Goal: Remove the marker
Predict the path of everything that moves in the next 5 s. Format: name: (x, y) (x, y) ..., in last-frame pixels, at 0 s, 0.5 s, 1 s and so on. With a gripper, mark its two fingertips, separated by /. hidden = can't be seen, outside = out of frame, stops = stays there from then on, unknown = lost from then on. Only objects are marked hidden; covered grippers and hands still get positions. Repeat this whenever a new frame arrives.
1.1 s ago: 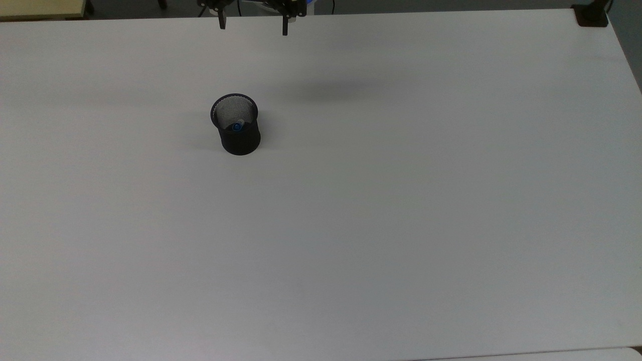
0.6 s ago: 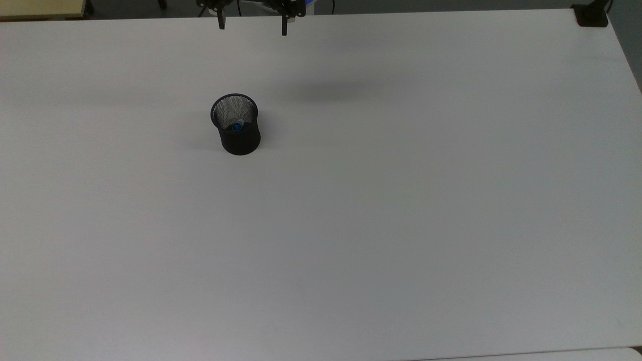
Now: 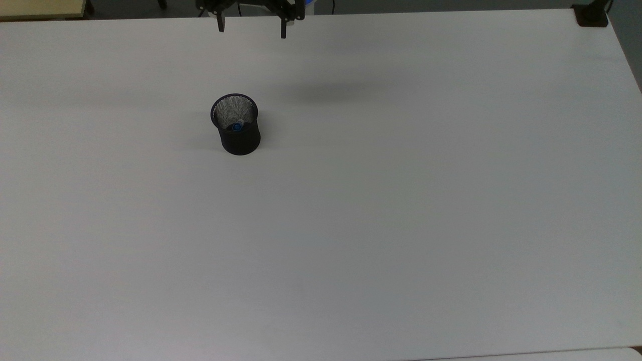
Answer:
white marker with blue cap: (239, 129) (239, 129) (239, 129) (239, 129) (238, 129) (237, 129) (229, 122) (232, 82) (306, 89) (329, 119) (348, 141)
gripper: (225, 29)/(281, 35) (197, 61)/(250, 66) (200, 101)/(247, 104) (213, 125)/(245, 126) (226, 132)/(242, 132) (230, 132)/(239, 132) (222, 124)/(231, 124) (224, 82)/(235, 82) (305, 87)/(314, 87) (327, 126)/(336, 126) (319, 139)/(352, 140)

